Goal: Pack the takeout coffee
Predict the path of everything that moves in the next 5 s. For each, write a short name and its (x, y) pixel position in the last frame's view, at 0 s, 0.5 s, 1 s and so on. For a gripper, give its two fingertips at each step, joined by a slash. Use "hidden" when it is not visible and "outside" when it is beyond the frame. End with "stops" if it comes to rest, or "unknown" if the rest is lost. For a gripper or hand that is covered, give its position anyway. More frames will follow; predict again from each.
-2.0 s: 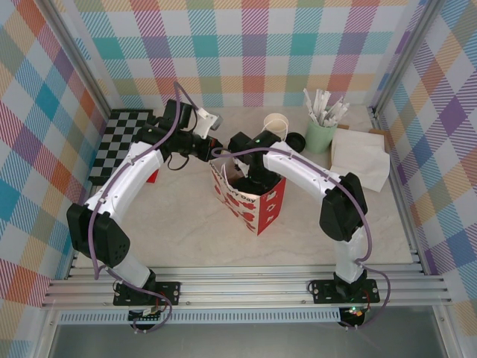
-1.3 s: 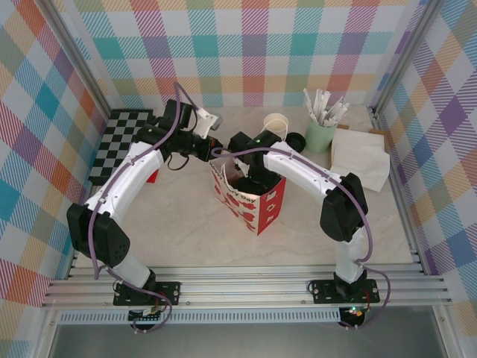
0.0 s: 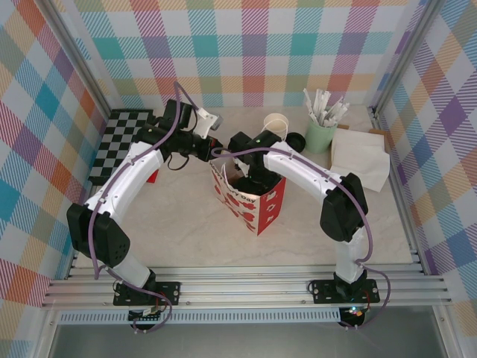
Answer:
red and white printed paper bag: (248, 189) (248, 189) (248, 189) (250, 189) (251, 189) (249, 188) (249, 186) (247, 185) (237, 187) (225, 191) (234, 192)
coffee cup with black lid: (254, 201) (254, 201) (254, 201) hidden hidden (256, 204) (257, 202) (256, 202) (248, 204) (239, 206) (245, 206)
robot's left gripper: (223, 151)/(223, 151) (223, 151)/(223, 151) (223, 151)/(223, 151) (223, 151)/(223, 151) (224, 152)/(224, 152) (221, 152)/(221, 152) (219, 151)/(219, 151) (218, 151)/(218, 151) (205, 155)/(205, 155) (192, 167)/(192, 167) (209, 161)/(209, 161)
robot's right gripper: (243, 203)/(267, 190) (242, 199)/(266, 186) (240, 186)/(265, 174) (235, 164)/(261, 151) (245, 151)/(273, 139) (252, 158)/(280, 148) (281, 156)/(311, 148) (317, 147)/(349, 156) (307, 147)/(332, 160) (300, 111)/(322, 117) (298, 98)/(315, 93)

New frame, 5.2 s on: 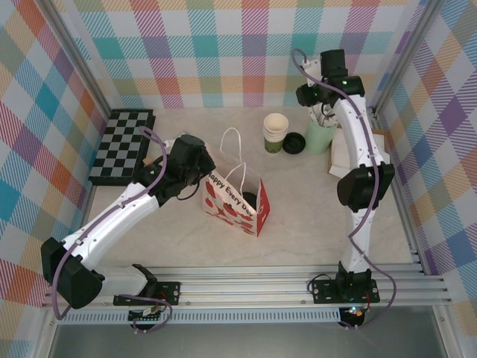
white paper-wrapped straw: (313, 113) (322, 104) (314, 113) (286, 134) (244, 157) (229, 176) (241, 182) stops
robot's left gripper: (208, 160)/(208, 160) (200, 163)/(200, 163) (183, 169)/(200, 160) (172, 157)/(196, 143) (180, 155)/(201, 141) (180, 159)/(202, 144) (181, 159)/(202, 146) (181, 165)/(204, 157) (163, 168)/(189, 158) stops
robot's right gripper: (299, 96)/(307, 93) (313, 78)/(314, 78) (335, 79)/(335, 79) (311, 113)/(311, 113) (250, 138)/(251, 138) (222, 152)/(228, 150) (242, 146)/(265, 139) (337, 155)/(350, 179) (340, 166)/(340, 191) (343, 159)/(342, 178) (343, 165)/(342, 177)

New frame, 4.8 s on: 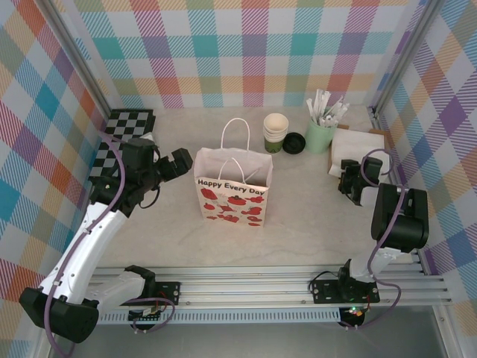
white paper napkin: (360, 160) (362, 157) (365, 147) (341, 128) (278, 120) (225, 136) (233, 165) (233, 169) (232, 172) (227, 175) (227, 175)
robot's left gripper: (160, 168)/(185, 157) (160, 168)/(185, 157) (164, 163)/(190, 160) (203, 161)/(221, 181) (231, 162)/(235, 174) (227, 175)/(227, 177) (224, 180)/(224, 182) (224, 178)/(224, 178) stops
robot's right gripper: (342, 164)/(340, 177) (347, 164)/(347, 169) (361, 145)/(361, 146) (332, 119)/(333, 119) (279, 139)/(280, 138) (238, 161)/(238, 160) (258, 172)/(258, 171) (255, 177)/(255, 176) (239, 179)/(239, 178) (231, 191)/(234, 181) (228, 181)/(233, 168)

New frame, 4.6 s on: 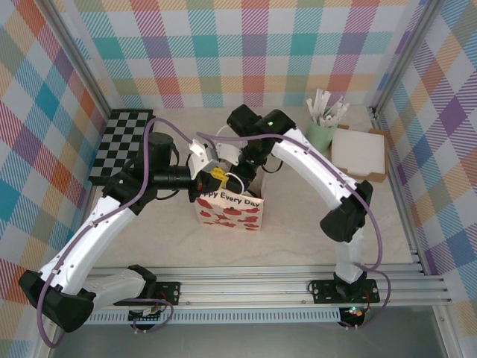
red and white printed paper bag: (230, 192) (230, 191) (230, 191) (230, 191) (230, 191) (230, 191) (233, 184) (239, 172) (245, 157) (245, 151) (244, 151)
white paper-wrapped straw: hidden hidden hidden hidden (241, 187) (241, 187) (243, 180) (244, 176) hidden hidden hidden
white paper napkin: (227, 176) (227, 175) (227, 174) (226, 172) (226, 172) (226, 172) (229, 165) (234, 153) (240, 138) (239, 131) (238, 130)
robot's left gripper: (227, 178)/(227, 178) (225, 177)/(225, 177) (224, 180)/(224, 180) (220, 173)/(223, 180) (176, 148)/(202, 159) (185, 162)/(198, 162) (192, 166)/(192, 166) (201, 151)/(201, 151) (210, 134)/(210, 134) (205, 132)/(211, 131) (155, 135)/(185, 132)
robot's right gripper: (230, 190)/(234, 177) (226, 181)/(231, 169) (232, 179)/(232, 179) (234, 185)/(238, 176) (253, 157)/(279, 139) (268, 165)/(289, 168) (265, 169)/(267, 169) (270, 146)/(271, 146) (279, 133)/(280, 133) (273, 123)/(282, 124) (292, 124)/(323, 127)

